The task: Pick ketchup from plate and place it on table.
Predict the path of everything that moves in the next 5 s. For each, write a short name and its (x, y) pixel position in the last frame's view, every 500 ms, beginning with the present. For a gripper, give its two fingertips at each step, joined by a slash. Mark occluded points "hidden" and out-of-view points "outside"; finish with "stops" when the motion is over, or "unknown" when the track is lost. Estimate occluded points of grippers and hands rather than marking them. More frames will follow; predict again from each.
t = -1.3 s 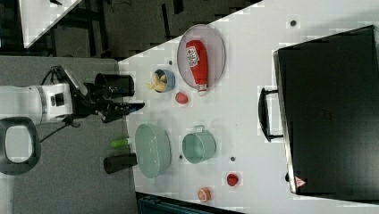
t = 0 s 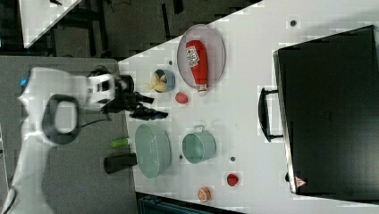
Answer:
red ketchup bottle: (198, 65) (198, 65) (198, 65) (198, 65) (195, 66) (191, 67) (186, 68) (189, 78) (197, 94) (208, 113) (223, 127)
robot gripper: (168, 115)/(153, 100) (181, 97)/(171, 91) (194, 83)/(187, 80) (207, 77)/(199, 75) (208, 74)/(200, 72) (203, 73)/(195, 71) (198, 72)/(190, 70) (200, 82)/(192, 80) (208, 101)/(198, 98) (219, 121)/(208, 117) (226, 131)/(214, 125)

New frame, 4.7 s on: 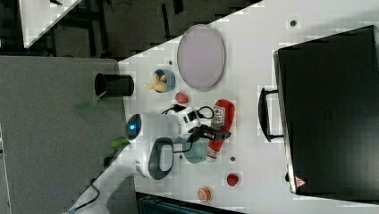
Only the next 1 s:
red ketchup bottle: (220, 127) (224, 127) (229, 127)
robot gripper: (230, 135)/(220, 130) (223, 129)/(209, 121) (216, 122)/(199, 112)

